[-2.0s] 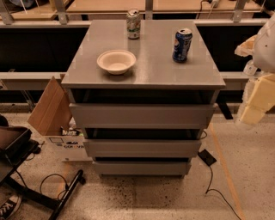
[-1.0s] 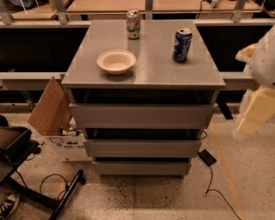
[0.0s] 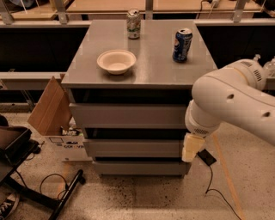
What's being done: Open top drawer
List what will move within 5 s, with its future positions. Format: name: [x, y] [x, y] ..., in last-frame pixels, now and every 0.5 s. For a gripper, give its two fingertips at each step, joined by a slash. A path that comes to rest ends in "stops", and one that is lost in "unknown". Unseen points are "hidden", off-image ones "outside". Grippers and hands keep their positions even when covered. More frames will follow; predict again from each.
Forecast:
gray top drawer: [142, 109] [142, 109] [142, 109] [142, 109] [142, 111] [142, 113] stops
robot gripper: [186, 161]/[190, 103] [181, 157]/[185, 104] [180, 152]/[183, 103] [178, 143]/[181, 99] [177, 138]/[180, 104] [177, 135]/[180, 115] [179, 129]/[180, 123] stops

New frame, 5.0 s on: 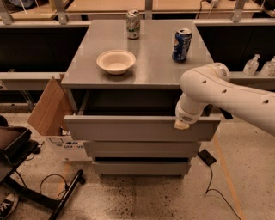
gray top drawer: [142, 116] [142, 116] [142, 116] [142, 116] [142, 116] [142, 121] [143, 125] [143, 130] [143, 135] [143, 140] [143, 143]
robot gripper: [179, 128]/[180, 122] [179, 128]/[180, 122] [177, 136]/[180, 116] [175, 147]/[180, 107] [177, 151]/[181, 103] [180, 151]/[183, 119] [184, 152]/[186, 135] [187, 158]/[188, 144] [191, 165]/[192, 158] [195, 173]/[195, 166] [198, 180]/[197, 173]

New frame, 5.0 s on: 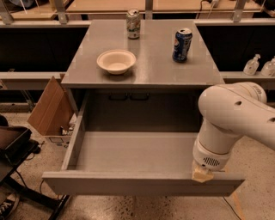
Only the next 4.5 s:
gray top drawer: [143, 143] [143, 148] [143, 150] stops
robot gripper: [198, 180]/[197, 173] [199, 188]/[198, 182] [201, 186]/[200, 181] [203, 179]/[202, 175] [206, 173]/[205, 169] [218, 140]/[217, 135] [230, 106]/[229, 102] [234, 88]/[232, 84] stops

